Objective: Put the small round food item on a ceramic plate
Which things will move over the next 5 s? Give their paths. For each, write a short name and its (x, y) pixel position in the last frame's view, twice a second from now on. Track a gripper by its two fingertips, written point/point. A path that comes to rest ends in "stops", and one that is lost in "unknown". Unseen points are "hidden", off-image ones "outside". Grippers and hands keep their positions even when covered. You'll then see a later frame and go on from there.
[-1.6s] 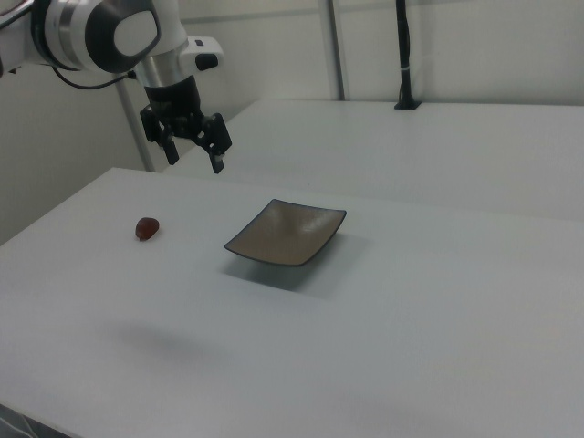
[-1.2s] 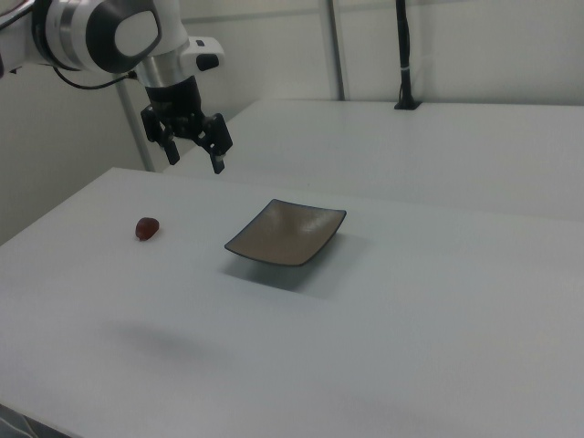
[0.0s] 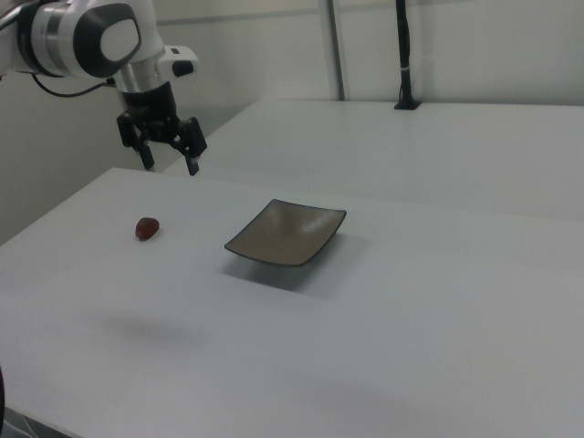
small dark red fruit: (147, 229) (147, 229) (147, 229) (147, 229) (147, 229) (147, 229) (147, 229) (147, 229) (147, 229) (149, 208) (151, 186)
gripper: (194, 173)/(154, 168) (161, 160)/(128, 151) (155, 158)/(125, 150) (153, 171)/(125, 166) (143, 195)/(116, 189) (148, 216)/(123, 209) (154, 222)/(128, 217) (157, 227)/(135, 223) (153, 228)/(144, 227) (155, 225)/(149, 224) (155, 188)/(149, 187)

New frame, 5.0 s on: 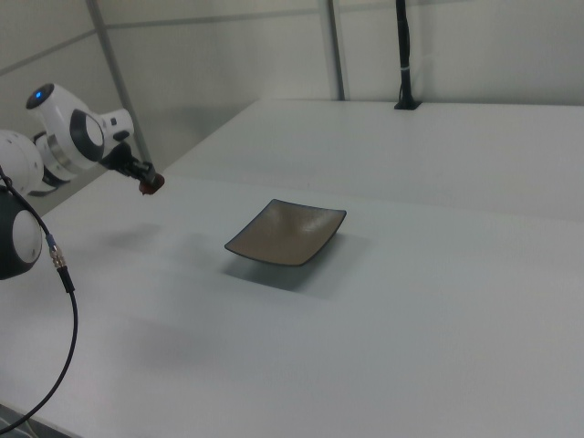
small dark red fruit: (151, 184) (155, 157) (159, 130) (201, 150) (243, 171) (283, 192) (283, 211) (284, 230) (284, 239) stops
gripper: (156, 185)/(150, 184) (154, 137)/(147, 135) (165, 131)/(156, 129) (217, 136)/(207, 135) (261, 166)/(251, 165) (290, 192)/(280, 191) (294, 216)/(285, 214) (290, 231)/(280, 229) (292, 239)/(278, 236) (300, 238)/(267, 232) (289, 197)/(253, 191)

